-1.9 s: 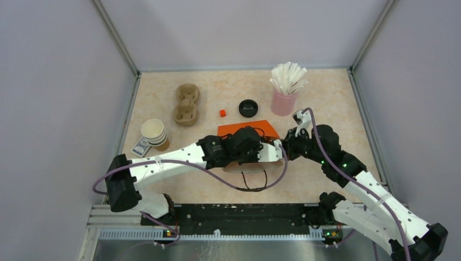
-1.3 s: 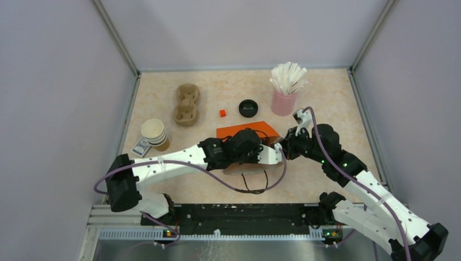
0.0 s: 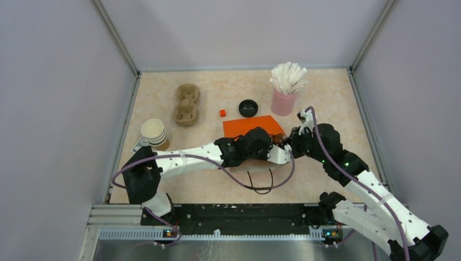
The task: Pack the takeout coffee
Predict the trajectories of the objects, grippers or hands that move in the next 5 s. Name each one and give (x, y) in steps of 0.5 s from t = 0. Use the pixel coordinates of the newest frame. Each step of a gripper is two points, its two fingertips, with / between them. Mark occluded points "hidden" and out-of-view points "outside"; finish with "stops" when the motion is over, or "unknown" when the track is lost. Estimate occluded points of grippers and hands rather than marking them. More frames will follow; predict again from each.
orange paper bag: (255, 143) (256, 142) (253, 140) (252, 139) (252, 141) (252, 145) (252, 148) (252, 151) (254, 152) (256, 152) (258, 153)
robot's left gripper: (264, 144)/(264, 144) (262, 141)/(262, 145) (261, 129)/(265, 145) (256, 125)/(266, 148) (252, 121)/(266, 144) (247, 139)/(260, 161) (252, 153)/(257, 164) (256, 158)/(260, 172) (245, 147)/(255, 169) (224, 132)/(242, 147) (225, 151)/(239, 161)

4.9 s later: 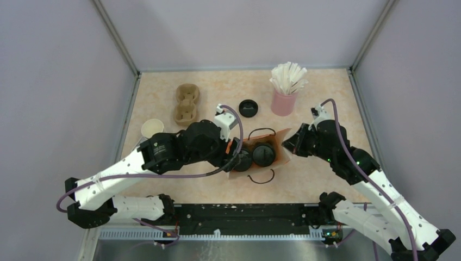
orange paper bag: (258, 153) (259, 152) (261, 153) (263, 153) (264, 153) (265, 151) stops
coffee cup with black lid: (241, 160) (241, 159) (244, 158) (247, 156) (248, 154) (250, 151) (252, 150) hidden (252, 150) (252, 150) hidden
robot's left gripper: (225, 150)/(240, 160) (226, 157)/(234, 162) (235, 157)/(235, 157) (235, 153)/(235, 153) stops
robot's right gripper: (283, 143)/(283, 143) (283, 143)/(283, 143) (284, 141)/(291, 142) (289, 122)/(289, 122) (265, 142)/(265, 142) (256, 159)/(256, 159) (266, 165)/(266, 165) (272, 157)/(272, 157) (275, 156)/(275, 156) (271, 153)/(271, 153) (268, 147)/(268, 147)

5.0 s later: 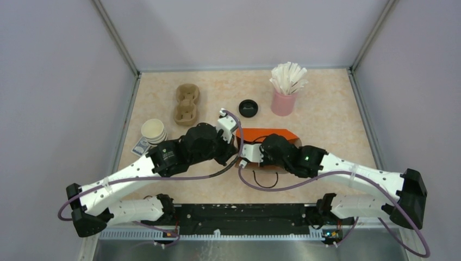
orange paper bag: (268, 149) (267, 146) (264, 143) (264, 143) (264, 143) (263, 143) (261, 143) (260, 140) (258, 137) (256, 135) (255, 133)
coffee cup with black lid: hidden hidden (248, 150) (248, 150) (248, 150) (247, 149) (246, 148) (246, 145) (245, 143) stops
coffee cup with black lid: hidden hidden hidden hidden hidden hidden (272, 144) (271, 141) (270, 138) (268, 135) (267, 132)
robot's left gripper: (238, 150)/(238, 150) (237, 150)/(237, 150) (236, 151)/(236, 151) (236, 151)/(236, 151) (236, 150)/(236, 150) (235, 150)/(235, 150) (235, 146)/(235, 146) (234, 140)/(234, 140) (235, 135)/(235, 135) (232, 130)/(232, 130) (231, 130)/(231, 130)
robot's right gripper: (269, 147)/(269, 147) (273, 145)/(273, 145) (275, 142)/(275, 142) (273, 142)/(273, 142) (269, 141)/(269, 141) (269, 138)/(269, 138) (266, 134)/(266, 134) (263, 123)/(263, 123) (269, 108)/(269, 108) (277, 107)/(277, 107) (279, 110)/(279, 110)

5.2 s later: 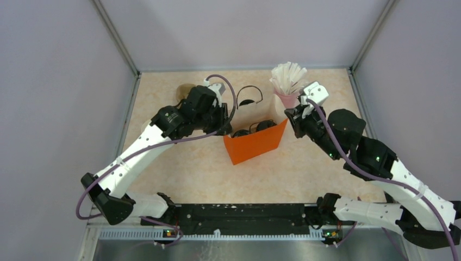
white wrapped straw: (288, 85) (288, 85) (288, 85) (288, 85) (288, 85) (288, 85) (288, 85) (288, 85) (288, 85) (299, 71) (291, 85)
robot's left gripper: (227, 130)/(233, 130) (219, 116)/(241, 119) (196, 115)/(218, 122) (192, 118)/(214, 125) (192, 120)/(215, 125) (191, 123)/(214, 129) (193, 123)/(216, 130) (193, 124)/(215, 130) (193, 124)/(215, 130) (189, 120)/(212, 126) (191, 117)/(215, 123)
robot's right gripper: (286, 109)/(286, 109) (290, 89)/(297, 89) (285, 83)/(293, 82) (288, 75)/(289, 75) (290, 71)/(290, 71) (299, 50)/(299, 50) (287, 81)/(296, 76) (286, 83)/(291, 80) (289, 83)/(289, 83) (315, 51)/(315, 51) (316, 70)/(316, 70)

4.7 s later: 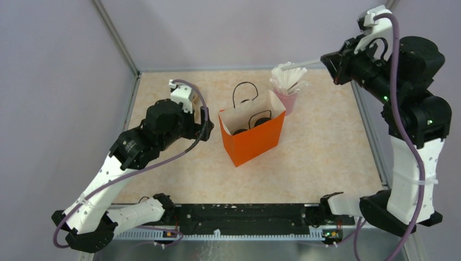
white wrapped straw: (304, 64) (280, 102) (272, 115) stops
white wrapped straw: (286, 85) (286, 85) (286, 85) (286, 85) (286, 85) (286, 85) (301, 78) (314, 64) (285, 91) (265, 105) (267, 109)
robot's right gripper: (322, 56)/(322, 56) (303, 90)/(303, 90) (280, 92)/(288, 92) (284, 79)/(291, 77) (283, 88)/(288, 84) (288, 87)/(288, 87) (316, 62)/(316, 62) (339, 53)/(339, 53) (311, 83)/(311, 83) (288, 90)/(288, 90) (275, 95)/(280, 95)

